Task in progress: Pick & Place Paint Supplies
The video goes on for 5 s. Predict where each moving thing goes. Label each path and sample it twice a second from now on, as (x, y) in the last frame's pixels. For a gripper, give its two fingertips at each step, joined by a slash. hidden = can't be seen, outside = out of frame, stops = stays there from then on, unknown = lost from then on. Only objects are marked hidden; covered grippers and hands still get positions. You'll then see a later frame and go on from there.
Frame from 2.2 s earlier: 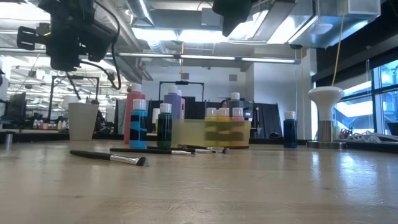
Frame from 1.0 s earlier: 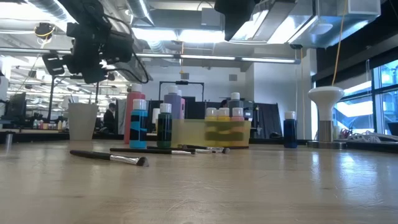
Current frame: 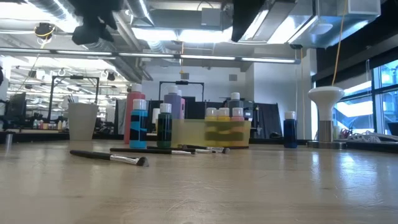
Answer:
robot's left gripper: (116, 30)/(113, 41) (76, 55)/(60, 47) (101, 43)/(66, 38) (139, 129)/(106, 133) (146, 148)/(112, 153) (144, 166)/(113, 171) (136, 175)/(119, 178) (128, 177)/(114, 179) (121, 178)/(117, 178) (122, 175)/(121, 175) (122, 170)/(122, 170)
robot's right gripper: (234, 41)/(237, 38) (251, 7)/(252, 28) outside outside outside outside outside outside outside outside outside

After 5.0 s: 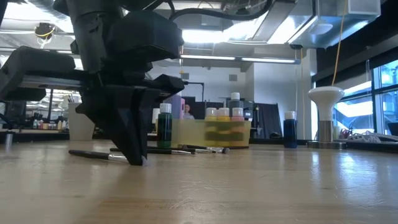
black brush with wide angled head: (108, 156) (103, 132) (107, 80) (110, 30) (95, 40) (92, 48) (82, 62) (82, 71) (84, 77) (84, 86) (83, 88)
robot's left gripper: (122, 170)/(122, 170) (123, 135)/(123, 135) (145, 9)/(145, 9) outside (99, 21)/(99, 21) (92, 29)/(92, 29) (82, 46)/(82, 46) (83, 55)/(83, 55) (85, 61)/(85, 61) (85, 67)/(85, 67) (85, 71)/(86, 71)

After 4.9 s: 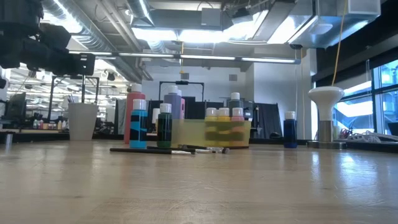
black brush with wide angled head: (83, 88) (84, 89) (82, 117) stops
robot's left gripper: (85, 71)/(85, 71) (87, 73)/(88, 73) (83, 76)/(91, 76) (115, 18)/(117, 11) outside (151, 21)/(139, 26) (170, 96)/(157, 105) (184, 121)/(174, 129) (185, 122)/(173, 131) (187, 132)/(175, 139) (187, 137)/(177, 144)

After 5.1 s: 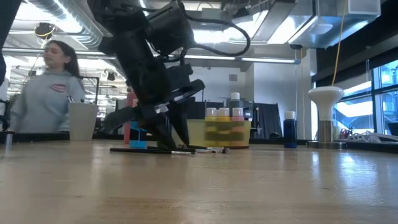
black brush: (173, 146) (173, 146) (173, 146) (169, 145) (173, 129) (175, 45) (145, 18) (109, 28) (98, 44) (90, 54) (90, 61)
robot's left gripper: (185, 143)/(174, 149) (187, 146)/(178, 152) (182, 149)/(177, 152) (179, 151)/(178, 151) (188, 125)/(187, 126) outside outside (116, 6)/(117, 5) (105, 23)/(106, 23) (94, 35)/(95, 35) (95, 45)/(95, 45)

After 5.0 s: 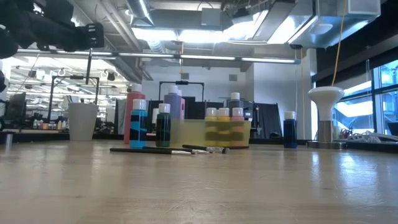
black brush: (90, 61) (91, 66) (90, 72) (85, 76) (85, 82) (81, 102) (78, 115) stops
robot's left gripper: (95, 45)/(95, 45) (95, 53)/(96, 53) (93, 60)/(94, 59) (90, 59)/(91, 60) (91, 66)/(93, 66) (93, 71)/(96, 71) (93, 71)/(101, 71) (111, 54)/(119, 54) (136, 35)/(132, 31) (128, 28)/(117, 24) (128, 23)/(112, 23)
robot's right gripper: outside outside outside outside outside outside outside outside outside outside outside/(317, 1)

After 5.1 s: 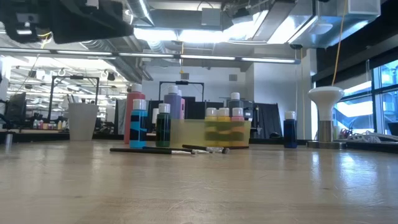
robot's left gripper: (130, 30)/(113, 31) (165, 66)/(151, 64) (184, 120)/(178, 121) (189, 122)/(184, 121) (201, 136)/(199, 137) (189, 152)/(186, 154) (190, 151)/(187, 153) (192, 168)/(189, 170) (185, 164)/(182, 166) (183, 166)/(180, 167) (182, 166)/(181, 166)
robot's right gripper: outside/(320, 1) outside/(325, 5) outside/(313, 9) (305, 4)/(305, 13) (306, 4)/(305, 13) (309, 2)/(308, 12) (309, 0)/(307, 11) outside/(307, 10) outside/(314, 6) stops

